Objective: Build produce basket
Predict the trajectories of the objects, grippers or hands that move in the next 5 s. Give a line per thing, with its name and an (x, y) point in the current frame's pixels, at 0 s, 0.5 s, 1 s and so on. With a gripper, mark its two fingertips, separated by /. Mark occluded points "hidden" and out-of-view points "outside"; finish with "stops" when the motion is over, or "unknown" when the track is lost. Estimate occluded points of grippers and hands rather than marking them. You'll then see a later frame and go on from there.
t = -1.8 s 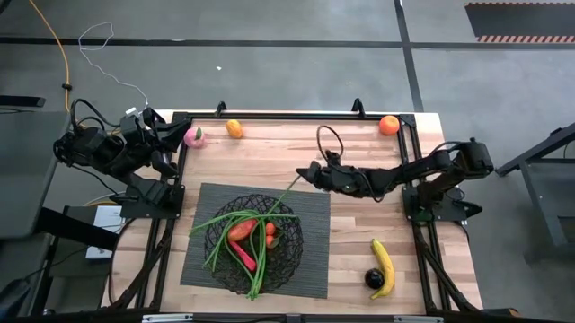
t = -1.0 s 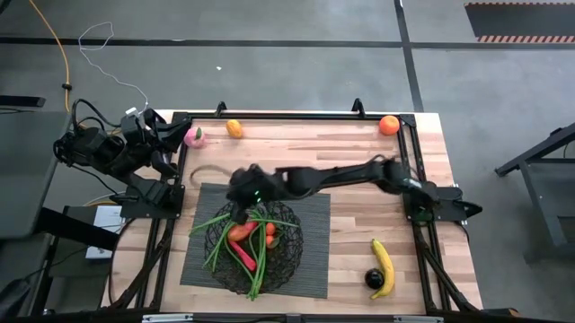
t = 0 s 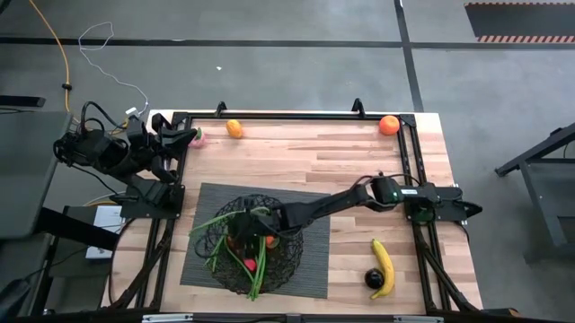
robot's left gripper: (198, 132)/(198, 132) (198, 132)/(198, 132) (200, 132)/(200, 132) (201, 132)/(201, 132) (201, 135)/(201, 135) (204, 148)/(204, 148) (209, 153)/(209, 153) (214, 156)/(214, 156) (232, 165)/(232, 165) stops
robot's right gripper: (227, 234)/(227, 227) (223, 252)/(221, 233) (211, 255)/(208, 235) (201, 248)/(201, 227) (240, 284)/(233, 264) (251, 309)/(244, 288) (256, 307)/(249, 287) (256, 307)/(249, 289) (252, 301)/(248, 290) (251, 293)/(250, 291) (256, 277)/(256, 276)

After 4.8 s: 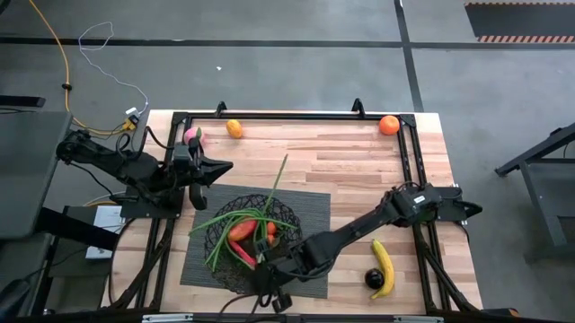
green long beans: (251, 227) (249, 225) (247, 224) (246, 222) (246, 221) (246, 219) (256, 208) (274, 193) (279, 192) (285, 187) (285, 187)
robot's left gripper: (233, 165)/(233, 165) (241, 171)/(241, 171) (238, 166)/(238, 172) (243, 172)/(238, 192) (255, 196)/(246, 220) (272, 209)/(263, 232) (277, 210)/(269, 234) (287, 202)/(282, 222) (297, 204)/(294, 221) (297, 201)/(296, 214) (292, 200)/(292, 201)
robot's right gripper: (253, 282)/(253, 281) (257, 269)/(257, 268) (262, 234)/(262, 234) (260, 221)/(260, 221) (261, 223)/(261, 222) (259, 219)/(259, 219) (270, 197)/(270, 197) (289, 174)/(289, 174) (292, 170)/(292, 169) (299, 163)/(299, 162) (299, 163)/(299, 162)

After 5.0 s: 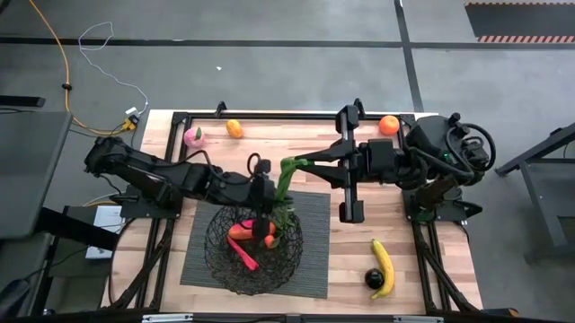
green long beans: (285, 187) (277, 191) (269, 195) (244, 202) (232, 201) (236, 208) (242, 210) (240, 208) (235, 210) (236, 207) (235, 202)
black wire basket: (253, 244) (243, 233) (234, 222) stops
red-orange mango: (243, 231) (230, 229) (217, 227) stops
red chili pepper: (245, 256) (243, 247) (241, 239) stops
small red strawberry: (270, 229) (250, 218) (231, 206) (234, 206) (233, 206) (232, 206) hidden hidden hidden (233, 205) hidden
small orange-red fruit: (271, 241) (255, 226) (238, 210) stops
robot's left gripper: (292, 200)/(292, 201) (268, 168)/(268, 169) (274, 183)/(274, 184) (242, 167)/(242, 168) (225, 161)/(225, 162) (236, 177)/(236, 178) (252, 174)/(252, 175) (254, 167)/(254, 167) (238, 178)/(238, 178) (239, 169)/(239, 169) (245, 160)/(245, 160)
robot's right gripper: (299, 163)/(299, 162) (276, 203)/(276, 203) (280, 197)/(280, 197) (268, 210)/(268, 210) (242, 243)/(242, 242) (229, 264)/(229, 263) (230, 266)/(230, 266) (225, 266)/(225, 266) (226, 270)/(226, 270) (224, 270)/(224, 270) (220, 268)/(220, 268)

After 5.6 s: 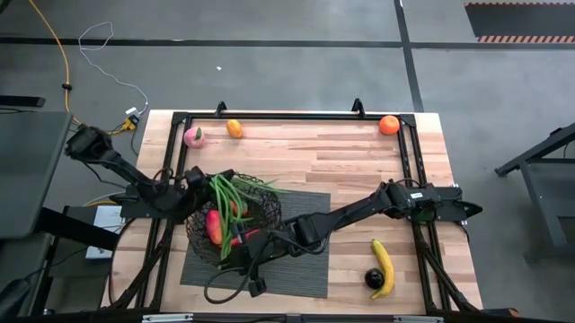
green long beans: (232, 206) (227, 210) (224, 214) (220, 220) (226, 215) (230, 215) (230, 214) (230, 215) (229, 215) (231, 214) (232, 211)
robot's left gripper: (234, 171)/(234, 171) (222, 183)/(222, 183) (219, 197)/(219, 197) (220, 200)/(220, 200) (228, 191)/(228, 191) (233, 201)/(233, 201) (231, 194)/(232, 195) (232, 196)/(234, 204) (229, 199)/(230, 212) (228, 199)/(228, 212) (226, 201)/(226, 214)
robot's right gripper: (221, 269)/(221, 269) (221, 268)/(221, 268) (221, 263)/(221, 263) (219, 258)/(219, 258) (219, 258)/(219, 258) (218, 256)/(218, 256) (218, 256)/(218, 256) (218, 256)/(218, 256) (218, 256)/(218, 256) (220, 252)/(220, 252) (235, 226)/(235, 226)

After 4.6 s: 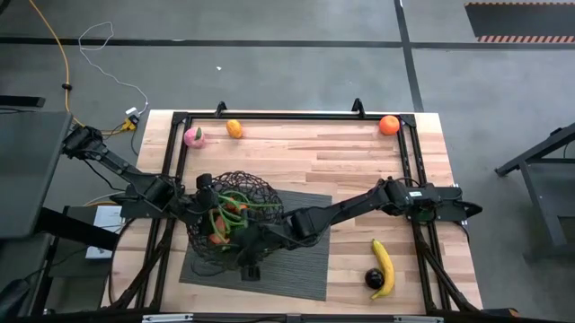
green long beans: (231, 214) (232, 210) (234, 210) (233, 210) (233, 211) (239, 217) (247, 223) (255, 228) (260, 232) (261, 233) (266, 233)
black wire basket: (235, 220) (235, 220) (234, 220) (233, 221) (233, 220) (241, 225) (248, 230) (253, 237) (254, 248) (256, 244) (265, 242)
gray placemat: (258, 241) (258, 241) (258, 241) (256, 241) (255, 240) (265, 245) (272, 248) (277, 249) (276, 249) (277, 248) (282, 245)
red-orange mango: (218, 230) (218, 230) (217, 230) (215, 229) (215, 229) (224, 235) (232, 241) (237, 249) (233, 256) (236, 256) (246, 257)
red chili pepper: (239, 238) (237, 239) (236, 239) (237, 238) (237, 237) (250, 243) (259, 248) (264, 254) (262, 263) (265, 261) (274, 258)
small red strawberry: (231, 205) hidden hidden (229, 198) (229, 198) (236, 204) hidden hidden hidden (257, 219) (262, 218)
small orange-red fruit: (242, 208) (239, 207) (239, 207) (238, 205) (237, 204) (243, 207) hidden hidden hidden (264, 225) (269, 225)
robot's left gripper: (227, 199)/(228, 212) (225, 200)/(225, 214) (225, 201)/(225, 215) (225, 201)/(224, 215) (226, 199)/(225, 213) (231, 204)/(230, 218) (237, 209)/(236, 222) (243, 213)/(240, 227) (244, 226)/(237, 239) (247, 225)/(241, 238) (257, 227)/(252, 241)
robot's right gripper: (226, 248)/(226, 248) (241, 221)/(241, 221) (258, 203)/(258, 203) (259, 206)/(259, 206) (259, 205)/(259, 205) (258, 205)/(258, 205) (258, 204)/(258, 204) (260, 203)/(260, 203) (260, 199)/(260, 199) stops

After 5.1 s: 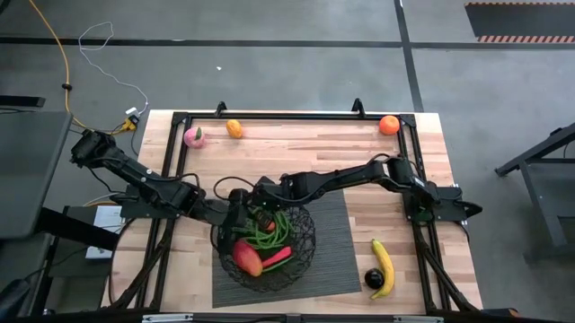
green long beans: (266, 233) (267, 233) (268, 225) (268, 225) (272, 229) (280, 234) stops
black wire basket: (266, 241) (269, 239) (272, 233) (273, 231) (277, 231) (285, 231) (290, 231) stops
gray placemat: (282, 245) (284, 242) (285, 237) (285, 238) (288, 240) (296, 242) stops
red-orange mango: (247, 257) (256, 256) (266, 246) (266, 245) (272, 248) (288, 247) (298, 247) stops
red chili pepper: (274, 257) (280, 254) (284, 243) (284, 242) (289, 243) (302, 238) (311, 235) stops
small red strawberry: (262, 218) (264, 217) hidden hidden (270, 209) (273, 218) (275, 223) stops
small orange-red fruit: (270, 225) (270, 223) hidden hidden (278, 215) (282, 217) stops
robot's left gripper: (258, 225)/(254, 240) (261, 218)/(259, 233) (265, 214)/(263, 229) (263, 210)/(260, 225) (268, 217)/(263, 232) (272, 214)/(267, 229) (257, 206)/(253, 221) (258, 208)/(256, 222) (254, 202)/(252, 217) (254, 201)/(253, 216) (248, 195)/(247, 210)
robot's right gripper: (265, 199)/(265, 199) (264, 199)/(264, 199) (265, 193)/(265, 193) (285, 192)/(285, 192) (290, 190)/(290, 190) (283, 189)/(283, 189) (287, 198)/(287, 198) (287, 200)/(287, 200) (280, 200)/(280, 199) (281, 205)/(285, 190) (300, 196)/(306, 178)

